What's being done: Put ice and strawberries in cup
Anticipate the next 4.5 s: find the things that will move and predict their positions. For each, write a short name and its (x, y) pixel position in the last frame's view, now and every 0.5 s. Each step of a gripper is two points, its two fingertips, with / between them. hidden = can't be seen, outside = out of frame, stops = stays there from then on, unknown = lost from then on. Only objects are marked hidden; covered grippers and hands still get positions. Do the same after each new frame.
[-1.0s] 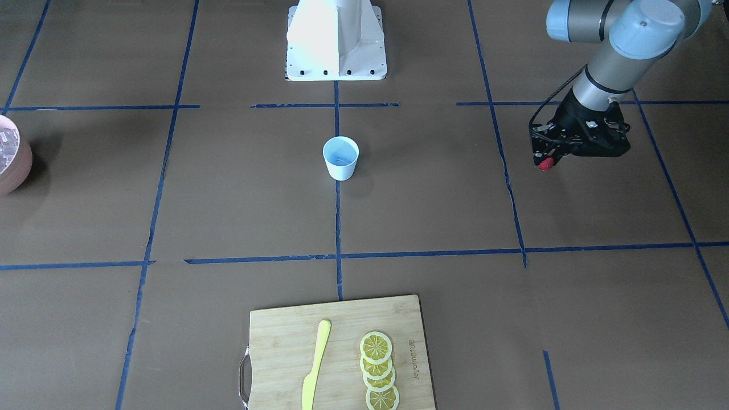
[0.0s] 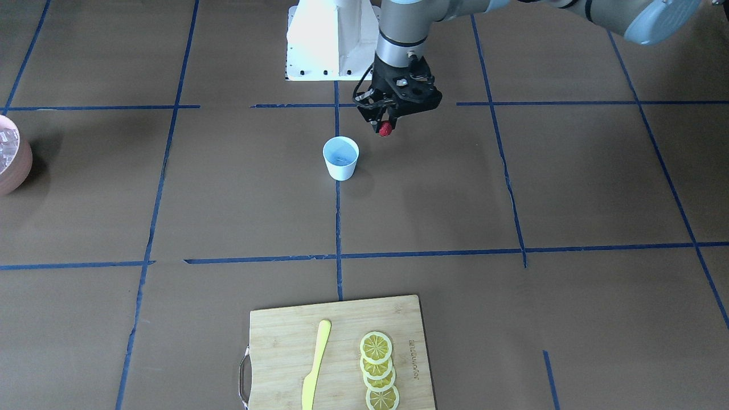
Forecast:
red strawberry: (385, 129) (368, 139) (352, 149) (339, 156) stops
black robot gripper: (377, 129)/(393, 128) (358, 132)/(375, 130) (338, 136)/(357, 132) (345, 140)/(365, 135) (437, 144)/(459, 141) (500, 147)/(524, 146) outside outside outside outside

